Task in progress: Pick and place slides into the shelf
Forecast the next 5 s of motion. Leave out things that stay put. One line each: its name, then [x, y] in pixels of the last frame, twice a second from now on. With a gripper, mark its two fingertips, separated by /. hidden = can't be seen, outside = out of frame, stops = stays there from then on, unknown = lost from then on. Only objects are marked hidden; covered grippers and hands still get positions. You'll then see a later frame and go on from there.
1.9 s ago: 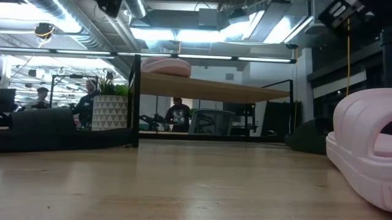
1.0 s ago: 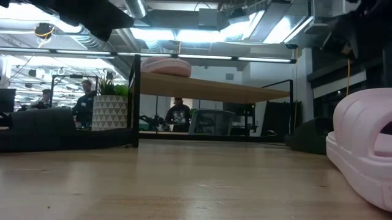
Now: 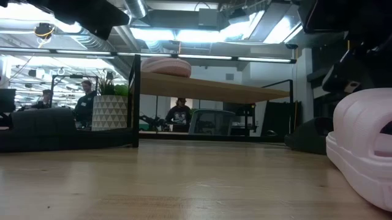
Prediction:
pink slide sandal: [374, 149] [373, 122] [372, 96] [370, 66] [348, 22] [306, 7] [280, 15] [260, 27] [242, 36] [228, 40] [219, 53]
robot's right gripper: outside outside outside outside outside outside [288, 8]/[287, 9] [273, 28]/[272, 28] [253, 22]/[252, 23] [236, 28]/[236, 28] [228, 43]/[227, 43]

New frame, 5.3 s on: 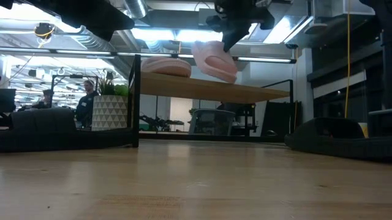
pink slide sandal: [214, 61] [211, 58] [209, 56] [207, 55] [207, 55] [208, 58] [206, 64] [203, 63] [198, 62] [191, 60] [195, 58]
pink slide sandal: [165, 68] [165, 68] [165, 68] [165, 68] [165, 68] [167, 67] [169, 64] [167, 64] [163, 64] [155, 64] [155, 64]
robot's right gripper: [222, 50]/[222, 50] [219, 48]/[219, 48] [219, 46]/[219, 46] [216, 44]/[216, 44] [217, 44]/[216, 44] [215, 49]/[215, 49] [211, 55]/[210, 55] [206, 54]/[205, 53] [202, 52]/[200, 52] [201, 51]/[199, 51] [203, 54]/[203, 54]

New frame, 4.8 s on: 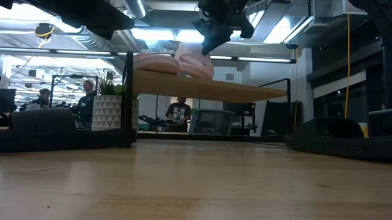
pink slide sandal: [194, 60] [196, 56] [198, 52] [202, 55] [200, 54] [198, 57] [197, 62] stops
robot's right gripper: [202, 53]/[201, 53] [204, 54]/[204, 54] [209, 41]/[209, 41] [213, 45]/[213, 45] [212, 42]/[211, 42] [208, 47]/[207, 47] [203, 51]/[203, 51] [200, 53]/[197, 53] [197, 57]/[194, 57] [196, 56]/[194, 57] [198, 60]/[191, 59]

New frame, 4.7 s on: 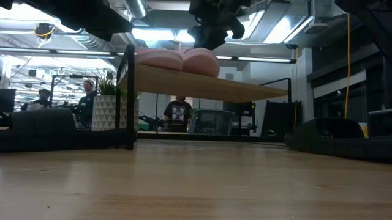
robot's right gripper: [196, 56]/[191, 56] [199, 60]/[193, 59] [200, 37]/[196, 38] [210, 35]/[206, 39] [206, 27]/[204, 30] [199, 16]/[197, 18] [205, 24]/[204, 25] [205, 38]/[204, 38] [205, 41]/[203, 41] [205, 47]/[203, 46] [204, 53]/[202, 52]

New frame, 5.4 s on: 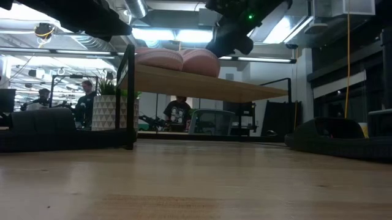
robot's left gripper: [130, 31]/[130, 31] [130, 31]/[130, 31] [130, 31]/[130, 31] [130, 31]/[130, 31] [130, 32]/[130, 31] [130, 32]/[130, 32] [131, 32]/[130, 32] [131, 32]/[130, 32] [131, 32]/[130, 32] [131, 30]/[131, 30] outside
robot's right gripper: [201, 63]/[200, 60] [201, 61]/[201, 58] [201, 60]/[201, 59] [200, 59]/[200, 59] [204, 56]/[204, 56] [204, 53]/[204, 53] [202, 53]/[201, 52] [202, 53]/[201, 51] [205, 42]/[203, 39] [213, 34]/[212, 33] [245, 2]/[237, 7]

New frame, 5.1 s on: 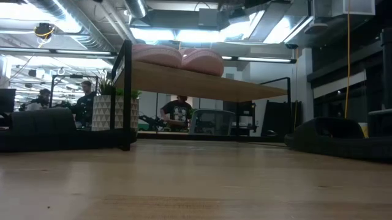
robot's left gripper: outside outside outside outside [75, 4]/[75, 4] [63, 64]/[63, 64] [49, 90]/[49, 90] [19, 103]/[19, 103] [1, 115]/[1, 115] outside outside
robot's right gripper: outside/[244, 6] [262, 29]/[252, 33] [280, 25]/[268, 31] [292, 37]/[280, 43] [295, 49]/[283, 54] [295, 50]/[283, 54] [281, 54]/[273, 57] [275, 58]/[269, 60] stops

